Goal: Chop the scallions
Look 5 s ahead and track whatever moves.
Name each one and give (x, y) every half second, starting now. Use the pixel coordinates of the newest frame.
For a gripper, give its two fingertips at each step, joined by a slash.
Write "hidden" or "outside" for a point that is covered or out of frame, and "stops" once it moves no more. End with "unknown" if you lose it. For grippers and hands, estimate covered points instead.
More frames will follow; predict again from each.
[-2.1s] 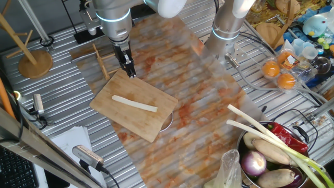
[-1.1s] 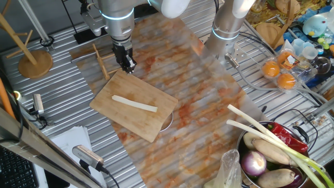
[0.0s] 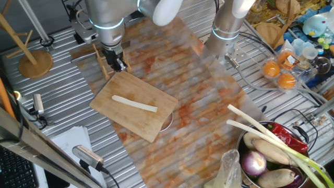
gripper: (116, 71)/(116, 71) (109, 61)/(109, 61) (104, 64)/(104, 64) (105, 59)/(105, 59) (106, 58)/(106, 58) (105, 58)/(105, 58) (102, 46)/(102, 46) (103, 48)/(101, 45) (103, 52)/(101, 48) (104, 51)/(103, 48) (106, 52)/(105, 48)

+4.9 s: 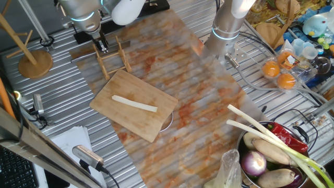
steel cleaver knife: (104, 51) (104, 51) (104, 51) (104, 51) (104, 51) (104, 50) (104, 50) (104, 50) (104, 50) (104, 48) (103, 42)

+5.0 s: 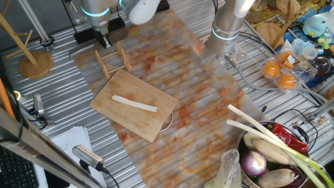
steel cleaver knife: (103, 42) (101, 36) (105, 38) (106, 52) (111, 61) (111, 62) (110, 68) (115, 83) (116, 95) (113, 97) (110, 99)
gripper: (104, 46)/(104, 46) (103, 41)/(103, 41) (107, 44)/(107, 44) (110, 59)/(110, 59) (115, 66)/(115, 66) (115, 66)/(114, 66) (115, 69)/(115, 69) (120, 92)/(119, 92) (118, 102)/(118, 102) (114, 106)/(114, 106) (111, 104)/(111, 104)

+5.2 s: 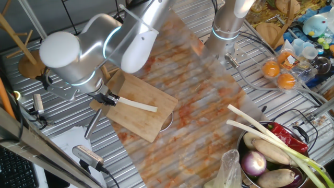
steel cleaver knife: (109, 100) (109, 99) (112, 97) (113, 97) (116, 96) (118, 96) (118, 96) (121, 94) (123, 91) (124, 89) (122, 92)
gripper: (111, 104)/(111, 103) (111, 103)/(111, 103) (113, 101)/(113, 101) (115, 101)/(115, 101) (118, 102)/(118, 102) (120, 101)/(120, 101) (121, 101)/(121, 101) (123, 100)/(122, 99) (124, 97)/(124, 97) (126, 95)/(126, 95) (123, 99)/(122, 99)

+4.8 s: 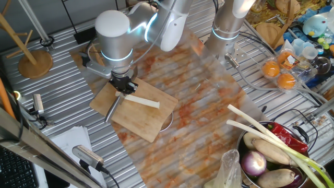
steel cleaver knife: (124, 88) (120, 97) (122, 97) (127, 89) (122, 92) (116, 97) (113, 100) (116, 98) (119, 95) (118, 96) (117, 98)
white scallion stalk: (137, 100) (136, 105) (136, 103) (140, 99) (136, 100) (132, 104) stops
gripper: (125, 95)/(125, 95) (122, 102)/(121, 102) (124, 101)/(124, 101) (130, 94)/(130, 94) (126, 97)/(126, 97) (118, 104)/(118, 104) (116, 107)/(115, 107) (118, 105)/(118, 105) (121, 100)/(121, 100) (120, 102)/(120, 101) (117, 106)/(117, 106)

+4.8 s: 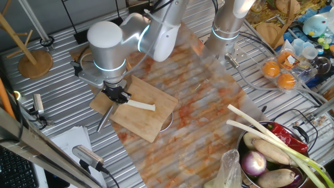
steel cleaver knife: (117, 98) (116, 98) (116, 99) (120, 92) (121, 90) (119, 92) (117, 94) (119, 92) (122, 93) (125, 93) (128, 91)
gripper: (119, 104)/(118, 104) (116, 108)/(116, 108) (118, 106)/(117, 106) (122, 98)/(122, 98) (124, 96)/(124, 96) (120, 99)/(120, 99) (119, 102)/(119, 102) (122, 97)/(122, 96) (124, 99)/(124, 99) (126, 100)/(126, 100) (131, 97)/(131, 97)

